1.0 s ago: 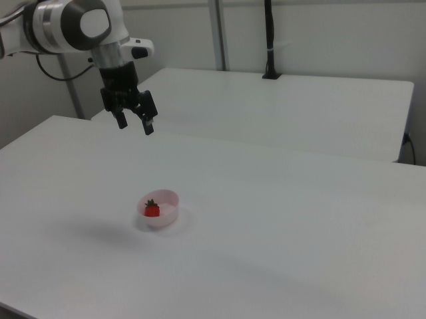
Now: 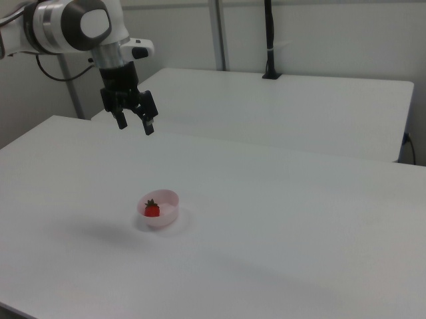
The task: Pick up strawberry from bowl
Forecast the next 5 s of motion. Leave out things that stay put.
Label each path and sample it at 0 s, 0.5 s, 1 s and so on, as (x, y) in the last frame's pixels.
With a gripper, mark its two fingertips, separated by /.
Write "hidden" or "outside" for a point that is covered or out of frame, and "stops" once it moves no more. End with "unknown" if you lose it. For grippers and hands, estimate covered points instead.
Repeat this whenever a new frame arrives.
red strawberry: (152, 210) (152, 210) (152, 210) (152, 210) (152, 210) (152, 210) (154, 211) (156, 210) (163, 188) (194, 200) (230, 219)
gripper: (151, 134)/(126, 129) (160, 156)/(130, 154) (166, 188)/(140, 187) (176, 207)/(150, 208) (172, 207)/(150, 208) (169, 206)/(147, 207) (168, 212)/(147, 213) (165, 211)/(151, 212) (168, 191)/(154, 192) (204, 189)/(190, 189) (239, 217)/(225, 217)

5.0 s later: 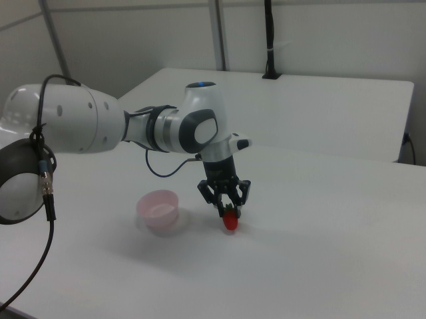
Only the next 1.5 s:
gripper: (239, 217)/(225, 217) (247, 215)/(222, 214) (242, 191)/(212, 191) (183, 143)/(156, 139)

